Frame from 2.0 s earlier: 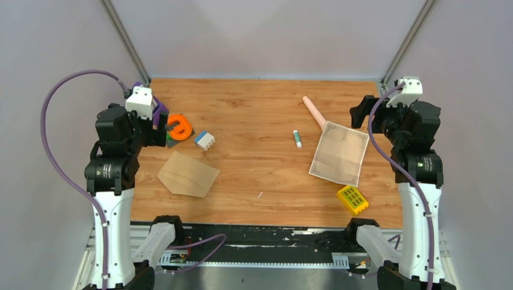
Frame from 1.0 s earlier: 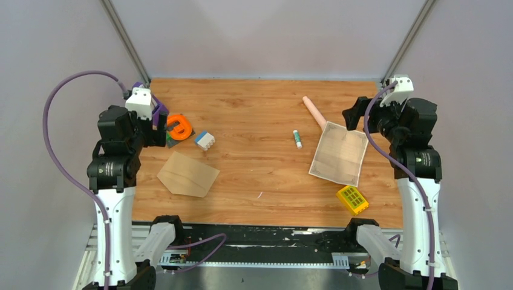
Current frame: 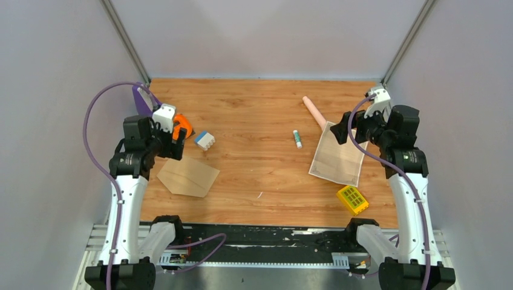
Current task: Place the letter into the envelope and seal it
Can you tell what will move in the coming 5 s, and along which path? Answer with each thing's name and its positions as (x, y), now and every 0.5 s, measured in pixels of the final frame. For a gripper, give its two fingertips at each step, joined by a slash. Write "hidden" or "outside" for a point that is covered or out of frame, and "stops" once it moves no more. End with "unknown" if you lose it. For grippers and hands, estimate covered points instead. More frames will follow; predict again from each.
robot's right gripper: (331, 128)/(354, 121) (327, 130)/(348, 123) (322, 132)/(341, 126) (312, 138)/(330, 131) (315, 140)/(334, 132) (317, 143)/(336, 134) (331, 144)/(353, 137) (355, 146)/(376, 147) (358, 146)/(374, 149) (354, 147)/(367, 150) (358, 148)/(367, 153)

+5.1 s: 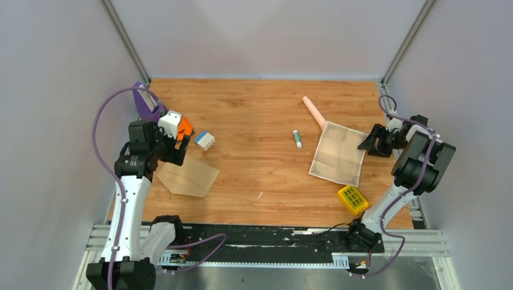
cream letter sheet: (339, 154) (339, 154) (342, 141) (345, 128) (313, 115) (300, 123) (298, 134) stops
robot's left gripper: (161, 144)/(184, 152) (161, 144)/(184, 152) (161, 143)/(184, 151) (165, 115)/(188, 126) (192, 88)/(212, 104) (230, 88)/(242, 104) (248, 109)/(255, 123) (260, 119)/(261, 134) (267, 126)/(266, 141) (266, 128)/(266, 143) (272, 133)/(271, 147)
robot's right gripper: (358, 148)/(367, 152) (356, 147)/(360, 150) (360, 143)/(361, 144) (358, 117)/(358, 117) (327, 101)/(327, 101) (322, 107)/(322, 107) (322, 122)/(322, 122) (319, 121)/(319, 121) stops

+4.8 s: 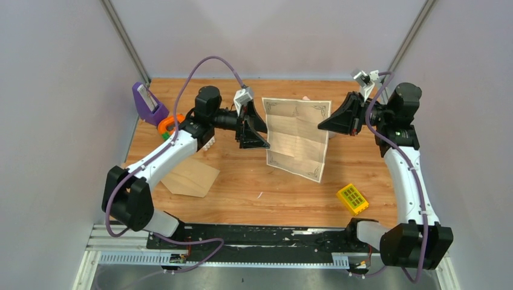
cream letter sheet: (297, 138) (297, 137) (299, 128) (299, 126) (300, 126) (297, 129) (289, 136) (291, 140) (283, 140) (280, 146) (279, 150)
robot's left gripper: (271, 132)/(270, 146) (273, 133)/(271, 146) (275, 137)/(273, 148) (276, 134)/(274, 143) (275, 137)/(275, 139) (274, 138)/(274, 138) (269, 133)/(269, 133) (268, 133)/(268, 133) (267, 134)/(267, 134) (267, 141)/(267, 141) (266, 143)/(266, 143)
robot's right gripper: (318, 125)/(318, 125) (318, 123)/(318, 123) (324, 113)/(324, 113) (325, 112)/(325, 112) (325, 112)/(325, 112) (325, 119)/(325, 116) (325, 129)/(325, 117) (326, 135)/(325, 120) (311, 118)/(311, 107) (294, 138)/(293, 123) (286, 146)/(286, 134)

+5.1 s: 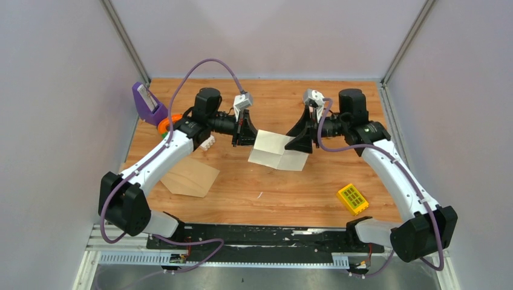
cream letter sheet: (279, 151) (282, 153) (287, 156) (287, 163) (288, 166) (286, 164) (287, 165) (289, 162) stops
robot's left gripper: (266, 144)/(266, 144) (266, 145)/(266, 145) (241, 105)/(246, 121) (282, 133)/(281, 151) (291, 152)/(291, 157) (285, 149)/(285, 149) (281, 149)/(281, 149) (271, 143)/(271, 143) (268, 141)/(268, 141) (263, 122)/(263, 143) (281, 137)/(280, 152)
robot's right gripper: (285, 146)/(285, 136) (286, 146)/(286, 146) (289, 150)/(289, 149) (286, 155)/(286, 155) (287, 157)/(287, 156) (288, 155)/(288, 155) (288, 155)/(288, 155) stops

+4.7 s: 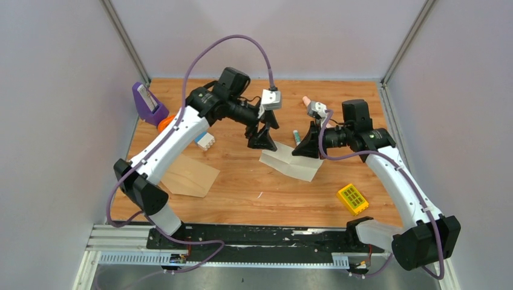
cream letter sheet: (291, 162) (293, 163) (291, 160) (289, 158) (286, 156) (283, 155) (278, 153) (271, 150) (273, 156) (274, 163) (272, 166)
robot's left gripper: (278, 128)/(276, 148) (281, 144)/(281, 147) (281, 146)/(281, 146) (278, 148)/(278, 148) (274, 148)/(274, 148) (270, 147)/(270, 147) (264, 142)/(264, 142) (258, 140)/(258, 140) (261, 144)/(261, 144) (264, 154)/(264, 154) (264, 156)/(264, 156)
robot's right gripper: (292, 153)/(292, 153) (292, 154)/(292, 154) (291, 153)/(291, 147) (291, 149)/(291, 148) (293, 149)/(293, 149) (295, 151)/(295, 150) (304, 148)/(304, 147) (312, 148)/(313, 146) (302, 157)/(306, 136) (281, 164)/(280, 143) (282, 166)/(281, 151)

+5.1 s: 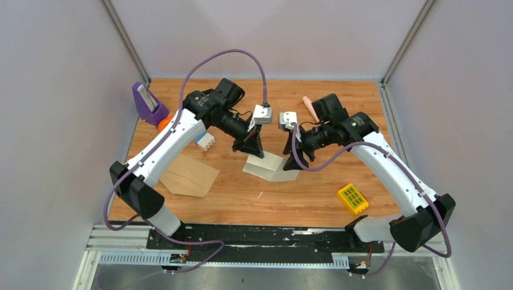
cream letter sheet: (272, 167) (273, 170) (275, 165) (274, 164) (276, 169) (276, 163) (280, 147) (281, 146) (279, 147) (275, 152) (273, 155)
robot's left gripper: (264, 157)/(264, 157) (263, 158)/(263, 158) (267, 150)/(265, 160) (270, 141)/(268, 160) (270, 138)/(270, 157) (261, 128)/(263, 148) (264, 129)/(264, 146) (272, 143)/(272, 147) (271, 146)/(271, 146) (268, 149)/(268, 149) (267, 152)/(267, 152)
robot's right gripper: (283, 169)/(283, 155) (284, 168)/(284, 167) (283, 168)/(283, 168) (278, 165)/(278, 165) (274, 159)/(274, 159) (277, 156)/(277, 156) (279, 143)/(280, 143) (281, 138)/(281, 138) (281, 138)/(281, 136) (285, 145)/(292, 124) (279, 151)/(282, 131)

